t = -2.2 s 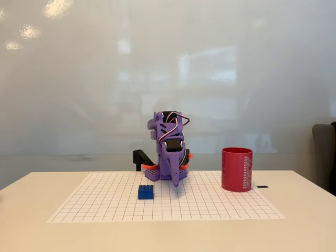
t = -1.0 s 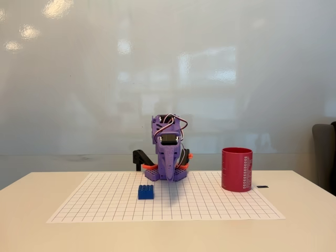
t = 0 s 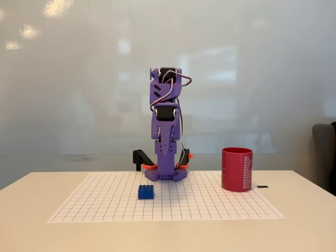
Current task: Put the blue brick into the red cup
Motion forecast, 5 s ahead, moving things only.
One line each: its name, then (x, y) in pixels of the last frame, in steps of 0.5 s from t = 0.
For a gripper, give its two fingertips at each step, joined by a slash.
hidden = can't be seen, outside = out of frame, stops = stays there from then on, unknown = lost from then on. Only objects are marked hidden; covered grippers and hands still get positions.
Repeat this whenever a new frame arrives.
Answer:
blue brick: (146, 192) (146, 192) (146, 192) (146, 192) (146, 192) (145, 192) (144, 192) (144, 192) (139, 180) (129, 149) (170, 104)
gripper: (168, 158)/(168, 158) (156, 169)/(156, 169) (143, 181)/(143, 181) (148, 183)/(147, 185) (146, 182)/(140, 201) (142, 179)/(136, 198) (139, 176)/(134, 196) (148, 188)/(146, 206) (146, 190)/(145, 196) (128, 151)/(127, 153) (162, 108)/(168, 102)

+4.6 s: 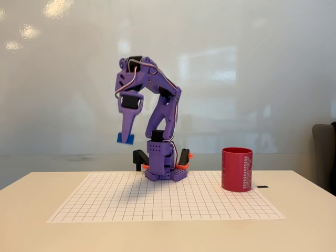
blue brick: (125, 139) (181, 95) (216, 107) (246, 120) (244, 132) (235, 138) hidden hidden hidden hidden hidden
gripper: (126, 143)/(126, 143) (176, 105)/(183, 97) (231, 114)/(240, 108) (245, 127)/(256, 123) (241, 138)/(252, 136) (231, 144)/(242, 143) (227, 137)/(270, 133) (228, 145)/(244, 144) (232, 144)/(232, 144) (246, 98)/(246, 98) (166, 57)/(166, 57)

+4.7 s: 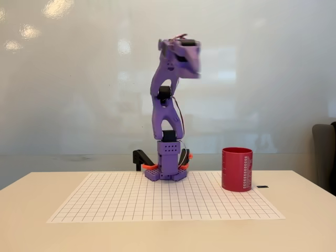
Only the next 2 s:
gripper: (198, 76)/(198, 76) (163, 62)/(163, 62) (170, 120)/(170, 120) (173, 185)/(173, 185) (167, 184)/(167, 184)

